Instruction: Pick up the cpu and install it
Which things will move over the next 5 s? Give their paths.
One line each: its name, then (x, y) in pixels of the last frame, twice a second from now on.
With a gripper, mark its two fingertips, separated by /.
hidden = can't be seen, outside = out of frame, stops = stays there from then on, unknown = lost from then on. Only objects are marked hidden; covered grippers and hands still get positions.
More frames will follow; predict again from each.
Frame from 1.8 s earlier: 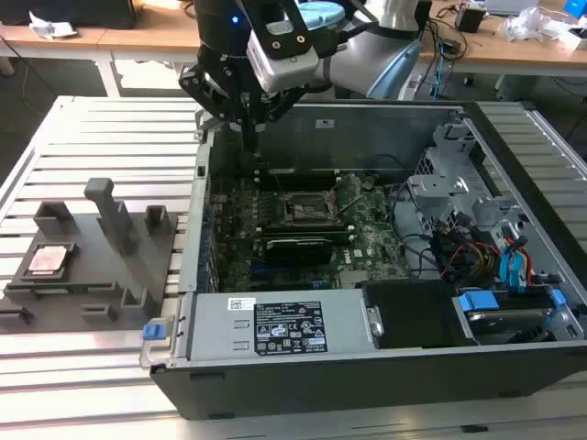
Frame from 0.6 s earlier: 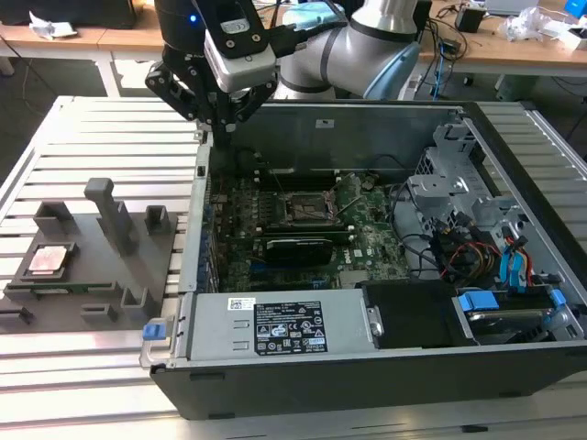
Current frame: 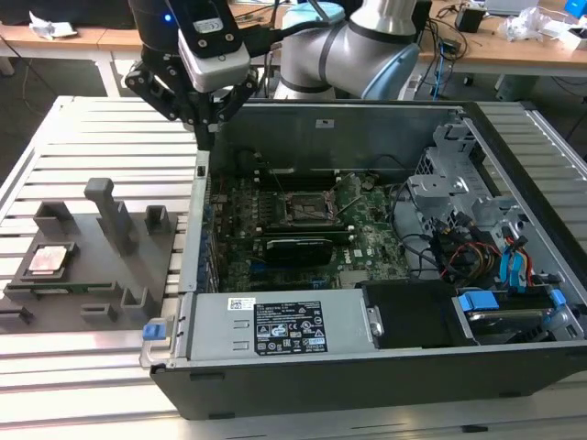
gripper: (207, 170)/(206, 170) (197, 170)/(197, 170) (190, 170)/(189, 170) (177, 170)/(176, 170) (161, 171)/(161, 171) (151, 171)/(150, 171) (140, 171)/(139, 171) (131, 171)/(130, 171) (117, 172)/(117, 172) (104, 172)/(104, 172) (92, 172)/(92, 172)

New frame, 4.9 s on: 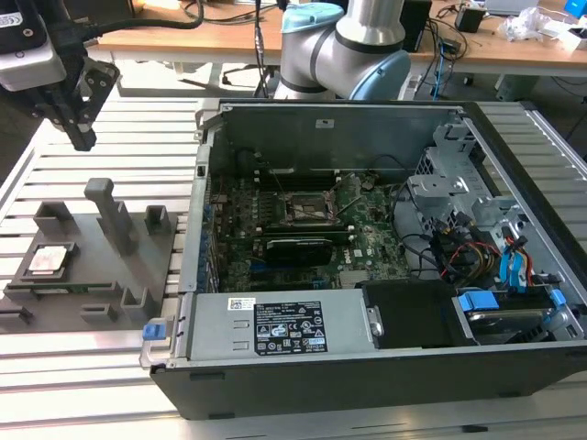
gripper: (94, 172)/(93, 172) (85, 172)/(84, 172) (72, 172)/(72, 172) (60, 173)/(60, 173) (47, 173)/(46, 173) (38, 173)/(37, 173) (28, 173)/(27, 173) (14, 174)/(13, 174) (2, 174)/(2, 174) outside outside

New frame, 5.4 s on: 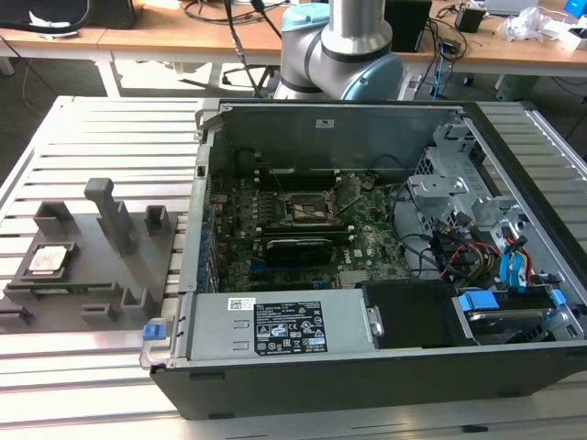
gripper: outside outside outside outside outside outside (5, 178)/outside (9, 177)/outside (7, 182)/outside stops

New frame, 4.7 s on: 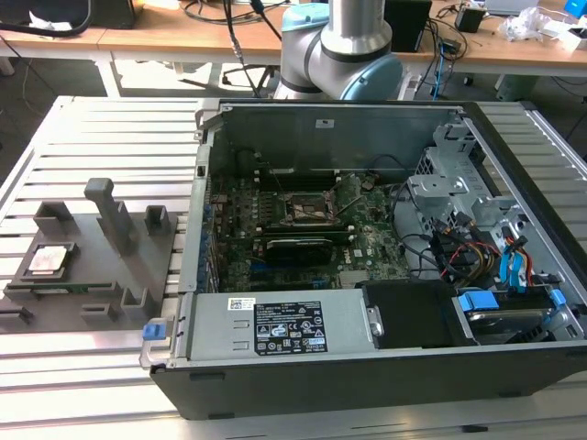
gripper: (8, 182)/outside (9, 183)/outside (9, 184)/outside (11, 186)/outside (12, 187)/outside (13, 188)/outside (14, 189)/outside (15, 191)/outside (16, 193)/outside stops

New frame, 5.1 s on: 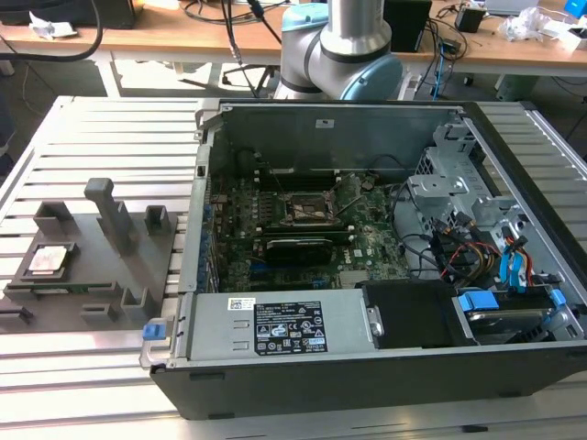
gripper: (19, 196)/outside (21, 198)/outside (22, 200)/outside (23, 202)/outside (25, 204)/outside (27, 206)/outside (28, 207)/outside (30, 209)/outside (31, 211)/outside stops

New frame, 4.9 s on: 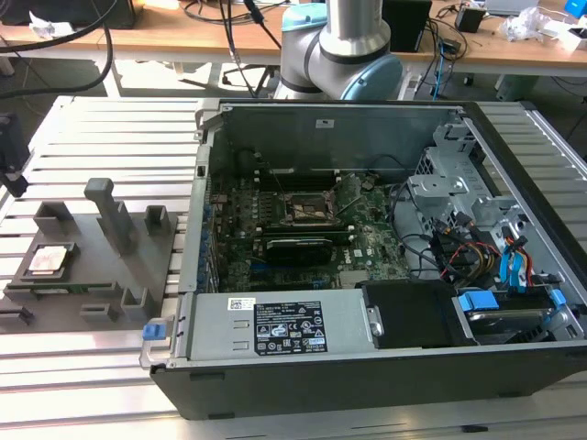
gripper: (33, 214)/outside (35, 216)/outside (36, 217)/outside (37, 219)/outside (38, 220)/outside (39, 222)/outside (41, 223)/(2, 225) (42, 225)/(3, 226) (44, 227)/(5, 228) stops

